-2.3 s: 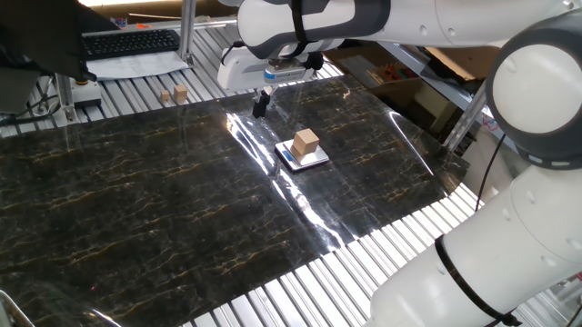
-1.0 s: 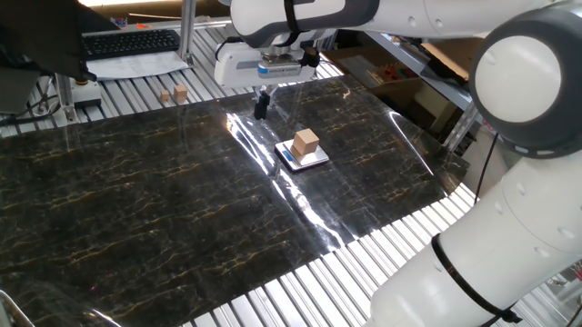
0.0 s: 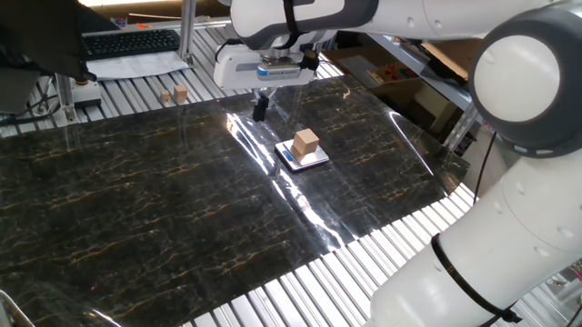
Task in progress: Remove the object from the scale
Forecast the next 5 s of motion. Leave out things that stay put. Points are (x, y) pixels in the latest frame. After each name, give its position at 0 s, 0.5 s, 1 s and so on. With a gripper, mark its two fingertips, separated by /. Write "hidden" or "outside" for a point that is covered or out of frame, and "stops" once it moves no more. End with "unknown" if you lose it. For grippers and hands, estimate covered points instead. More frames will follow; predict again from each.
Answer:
gripper: (258, 120)/(258, 120) (258, 122)/(258, 122) (257, 128)/(257, 128) (259, 134)/(259, 134) (262, 137)/(262, 137) (261, 138)/(261, 138) (259, 141)/(259, 141) (259, 142)/(259, 142) (260, 140)/(260, 140) (263, 136)/(263, 136) (270, 133)/(270, 133)

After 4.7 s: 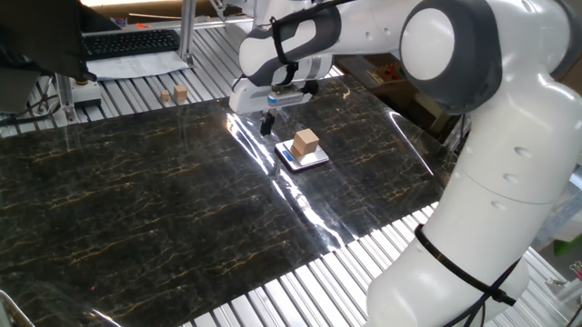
gripper: (266, 134)/(266, 134) (271, 132)/(271, 132) (282, 125)/(282, 125) (291, 120)/(291, 120) (290, 121)/(290, 121) (292, 122)/(292, 122) (306, 122)/(306, 122) (314, 125)/(314, 125) (309, 128)/(309, 128) stops

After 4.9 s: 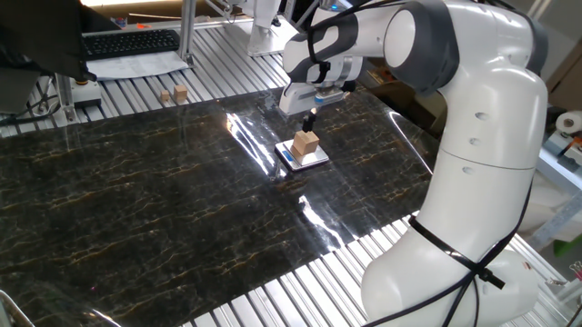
gripper: (307, 131)/(307, 131) (307, 132)/(307, 132) (306, 133)/(306, 133) (306, 133)/(306, 133) (306, 133)/(306, 133) (306, 133)/(306, 133) (317, 130)/(294, 137) (316, 133)/(294, 140) (316, 137)/(294, 145) stops

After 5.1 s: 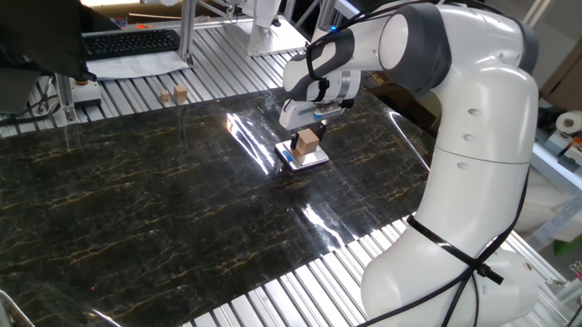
wooden cube: (306, 142) (306, 142) (306, 142) (306, 142) (306, 140) (305, 136) (297, 137) (286, 138) (278, 139) (274, 141) (274, 142)
gripper: (317, 141)/(295, 149) (317, 141)/(295, 149) (317, 141)/(295, 149) (317, 141)/(295, 149) (313, 140)/(300, 144) (312, 137)/(300, 141) (305, 138)/(291, 142) (292, 139)/(279, 143) (283, 139)/(270, 144) (281, 141)/(266, 145) (280, 144)/(266, 148)

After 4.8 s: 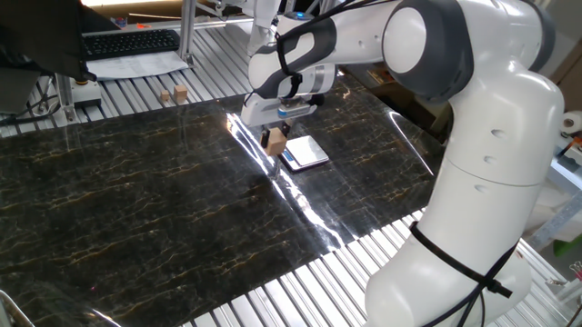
wooden cube: (274, 142) (274, 143) (274, 144) (264, 152) (258, 157) (256, 160) stops
gripper: (280, 142)/(266, 146) (280, 143)/(267, 148) (279, 145)/(266, 150) (270, 152)/(256, 157) (265, 157)/(251, 162) (263, 159)/(249, 164) stops

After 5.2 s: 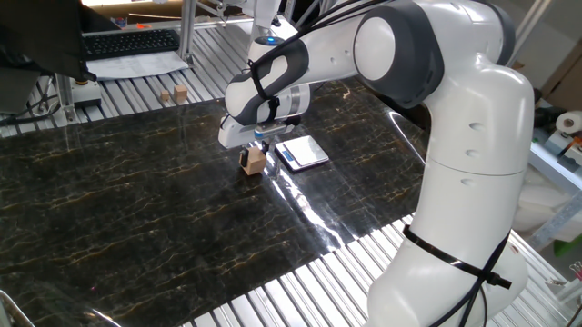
gripper: (260, 160)/(246, 165) (260, 160)/(246, 165) (264, 159)/(242, 166) (266, 158)/(240, 167) (266, 158)/(240, 167) (266, 148)/(240, 157) (265, 137)/(239, 146) (267, 128)/(240, 137) (269, 124)/(243, 132) (277, 116)/(250, 123) (278, 115)/(251, 122)

